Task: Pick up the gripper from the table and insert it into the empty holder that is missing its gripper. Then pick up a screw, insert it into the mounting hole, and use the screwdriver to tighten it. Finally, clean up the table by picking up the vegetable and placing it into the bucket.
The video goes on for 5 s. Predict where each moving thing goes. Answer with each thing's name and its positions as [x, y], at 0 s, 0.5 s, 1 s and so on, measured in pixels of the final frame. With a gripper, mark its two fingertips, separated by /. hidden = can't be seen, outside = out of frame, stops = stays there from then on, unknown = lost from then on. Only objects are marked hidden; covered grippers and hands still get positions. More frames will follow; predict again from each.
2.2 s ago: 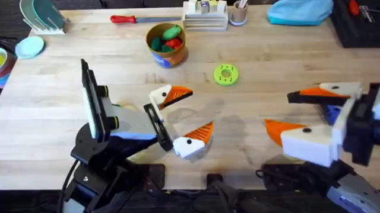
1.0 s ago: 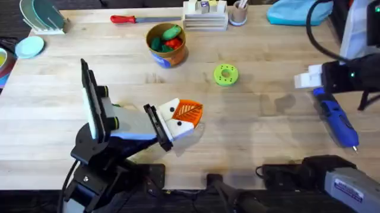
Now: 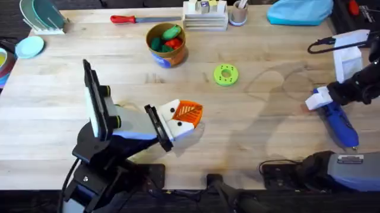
blue electric screwdriver: [337, 118] [339, 89] [342, 60] [345, 31] [262, 18] [197, 30] [185, 49] [250, 59] [302, 60] [302, 56] [303, 53]
left gripper: [202, 105]/[202, 108] [202, 105]/[202, 108] [202, 105]/[202, 108] [202, 105]/[202, 108] [202, 105]/[202, 108] [203, 105]/[203, 107] [225, 105]/[225, 108] [301, 105]/[301, 108] [367, 105]/[367, 108] [360, 105]/[360, 108] [356, 104]/[356, 107]
right gripper: [325, 96]/[306, 109] [336, 67]/[326, 78] [347, 38]/[346, 47] [358, 8]/[366, 17] [271, 2]/[272, 5] [192, 3]/[189, 9] [168, 20]/[164, 35] [233, 41]/[230, 55] [282, 43]/[280, 58] [283, 39]/[280, 54] [284, 36]/[281, 51]

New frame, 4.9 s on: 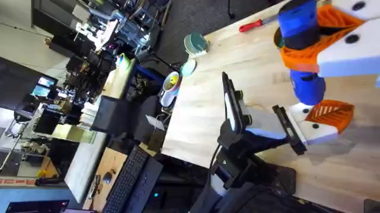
blue electric screwdriver: [303, 53] hidden hidden hidden hidden hidden [342, 54] [342, 54] [355, 28] hidden hidden
left gripper: [354, 105]/[354, 108] [363, 103]/[363, 106] [371, 101]/[371, 104] [379, 99]/[379, 102] stops
right gripper: [284, 36]/[281, 51] outside outside outside outside outside [319, 33]/[316, 47] [318, 33]/[316, 48] [333, 7]/[331, 10] outside outside

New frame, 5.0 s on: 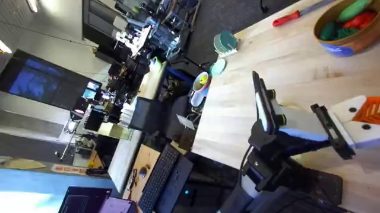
left gripper: [379, 99]/[379, 102] [379, 99]/[379, 102] [379, 99]/[379, 102] [379, 99]/[379, 102] [379, 95]/[379, 108] [379, 89]/[379, 116] [364, 85]/[366, 123] [286, 88]/[298, 120] [208, 91]/[230, 117] [181, 91]/[209, 107] [154, 91]/[188, 97]

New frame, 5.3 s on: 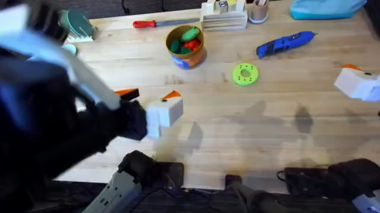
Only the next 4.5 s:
green toy asparagus bundle: hidden hidden [145, 113] [145, 113] [145, 113] [148, 84] [159, 42] [182, 35] [185, 40] [186, 40]
left gripper: [138, 91]/[175, 91] [141, 87]/[141, 100] [143, 86]/[118, 111] [147, 95]/[133, 121] [148, 100]/[140, 119] [148, 75]/[142, 88] [157, 33]/[152, 43] [182, 19]/[169, 38] [188, 13]/[159, 42] [187, 7]/[147, 32]

